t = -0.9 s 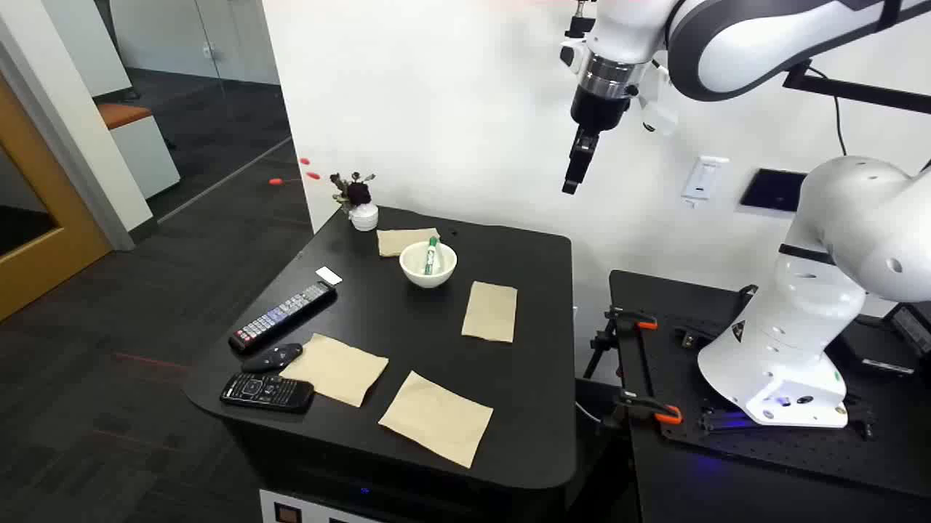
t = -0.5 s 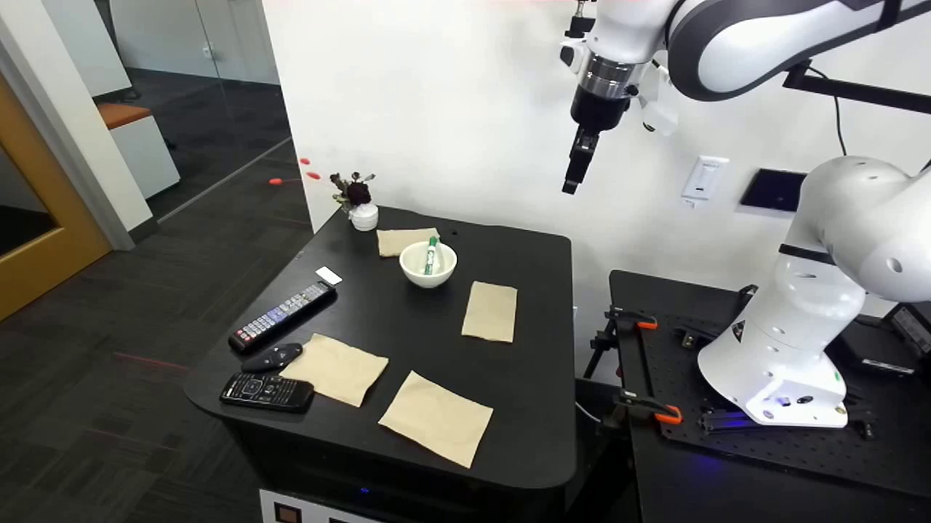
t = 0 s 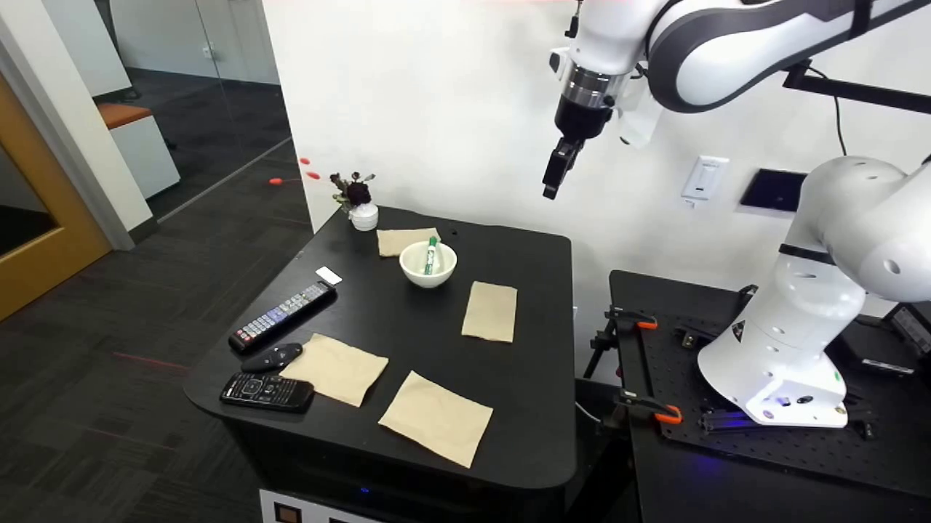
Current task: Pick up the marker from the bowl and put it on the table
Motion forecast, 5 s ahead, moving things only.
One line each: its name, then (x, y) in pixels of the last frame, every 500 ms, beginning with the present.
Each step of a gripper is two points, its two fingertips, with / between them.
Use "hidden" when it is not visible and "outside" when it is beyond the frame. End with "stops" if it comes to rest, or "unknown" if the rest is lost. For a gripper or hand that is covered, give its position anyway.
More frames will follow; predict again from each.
gripper: (565, 167)/(550, 195) (529, 189)/(501, 211) (489, 200)/(453, 215) (467, 209)/(430, 220) (468, 210)/(432, 221) (465, 227)/(428, 235) (459, 239)/(427, 243) (460, 243)/(432, 245) (452, 248)/(426, 249) (437, 253)/(412, 253) (432, 257)/(407, 258)

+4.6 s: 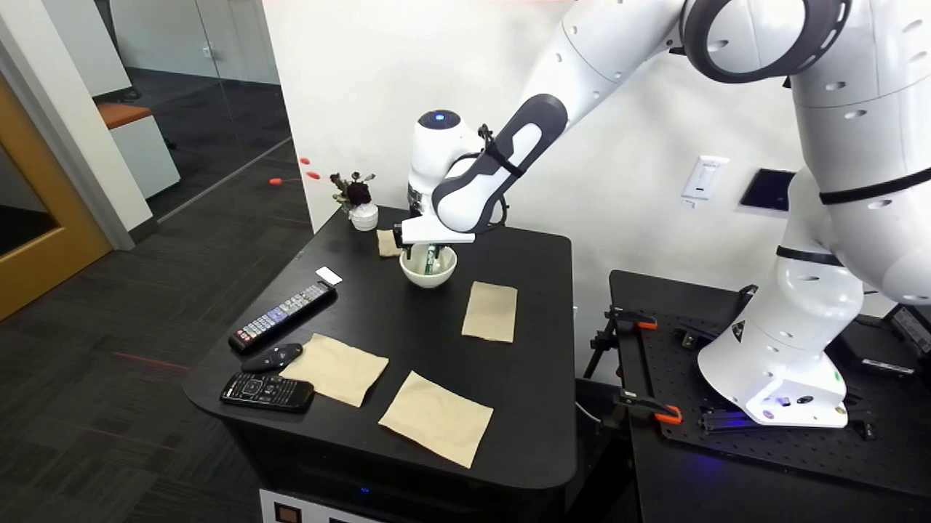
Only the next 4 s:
green and white marker: (431, 256) (425, 255) (420, 253) (413, 253) (405, 253) (408, 265) (430, 302) (437, 336) (427, 348)
gripper: (435, 254)/(410, 255) (431, 258)/(408, 259) (423, 263)/(415, 264) (417, 244)/(409, 244) (404, 234)/(396, 235) (412, 270)/(405, 273) (437, 307)/(432, 312) (444, 337)/(440, 343) (435, 346)/(431, 353)

